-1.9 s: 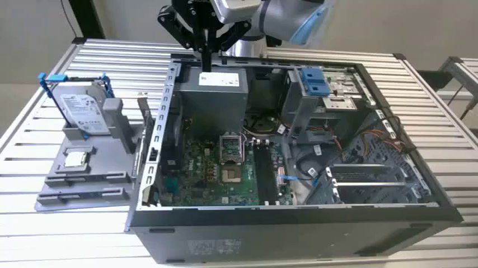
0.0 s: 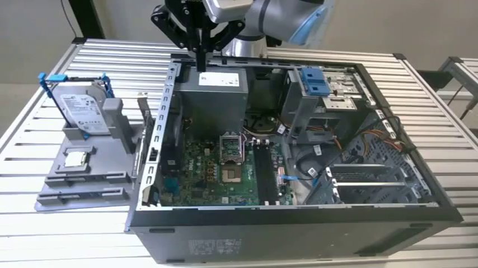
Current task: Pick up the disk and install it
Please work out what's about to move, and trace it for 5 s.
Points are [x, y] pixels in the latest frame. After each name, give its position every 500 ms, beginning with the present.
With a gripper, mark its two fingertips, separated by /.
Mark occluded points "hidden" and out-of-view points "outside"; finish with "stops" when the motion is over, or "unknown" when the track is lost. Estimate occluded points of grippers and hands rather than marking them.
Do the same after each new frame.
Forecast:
gripper: [204, 71]/[204, 71] [194, 70]/[194, 70] [184, 68]/[184, 68] [175, 65]/[175, 65] [165, 63]/[165, 63] [155, 61]/[155, 61] [144, 60]/[144, 60] [134, 60]/[134, 60] [124, 60]/[124, 60] [114, 57]/[114, 57] [104, 55]/[104, 55]

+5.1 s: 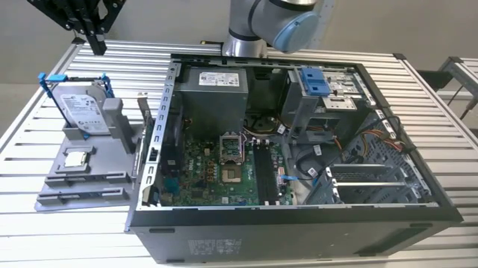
gripper: [102, 54]/[102, 54] [91, 54]/[91, 54] [82, 54]/[82, 54] [74, 54]/[74, 54] [69, 55]/[69, 55] [63, 55]/[63, 55] [55, 55]/[55, 55] [47, 55]/[47, 55] [43, 54]/[43, 54] stops

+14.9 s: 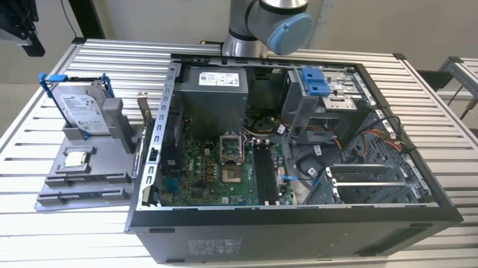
gripper: [40, 58]/[40, 58] [40, 59]/[40, 59] [40, 59]/[40, 59] [42, 37]/[29, 68] [42, 37]/[29, 68] [42, 38]/[29, 68] [46, 42]/[31, 73] [48, 47]/[34, 77] [51, 51]/[38, 82] [54, 55]/[41, 86] [57, 59]/[44, 89]

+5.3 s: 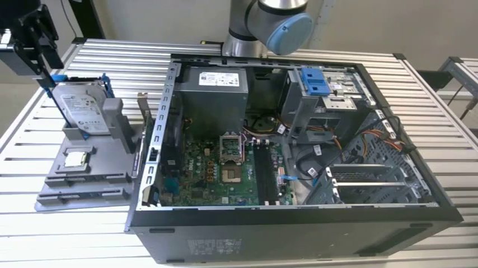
gripper: [58, 61]/[46, 92] [61, 65]/[50, 95] [63, 68]/[52, 99] [65, 72]/[55, 102] [67, 76]/[57, 106] [69, 79]/[59, 109] [70, 81]/[60, 111] [70, 81]/[60, 111] [68, 100]/[68, 100] stops

